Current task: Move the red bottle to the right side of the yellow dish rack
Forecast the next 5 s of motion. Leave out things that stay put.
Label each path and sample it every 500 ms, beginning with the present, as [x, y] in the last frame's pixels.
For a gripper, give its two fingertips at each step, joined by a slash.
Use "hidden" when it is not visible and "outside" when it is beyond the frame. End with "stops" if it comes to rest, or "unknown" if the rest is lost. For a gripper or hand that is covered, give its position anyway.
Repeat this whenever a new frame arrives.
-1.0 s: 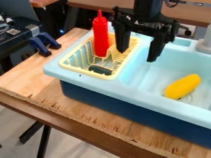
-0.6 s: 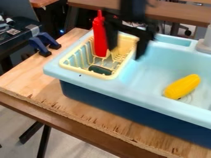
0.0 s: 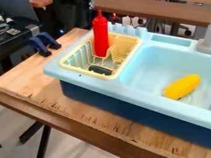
red squeeze bottle: [101, 36] [101, 36] [101, 36] [101, 36] [101, 36] [100, 35] [100, 35] [109, 32] [118, 29] [123, 31] [124, 34]
black robot gripper: outside outside outside outside [88, 18]/[103, 21] [89, 19]/[102, 22] [89, 20]/[101, 23] [99, 17]/[110, 20] [108, 14]/[119, 16] [115, 15]/[125, 17] outside

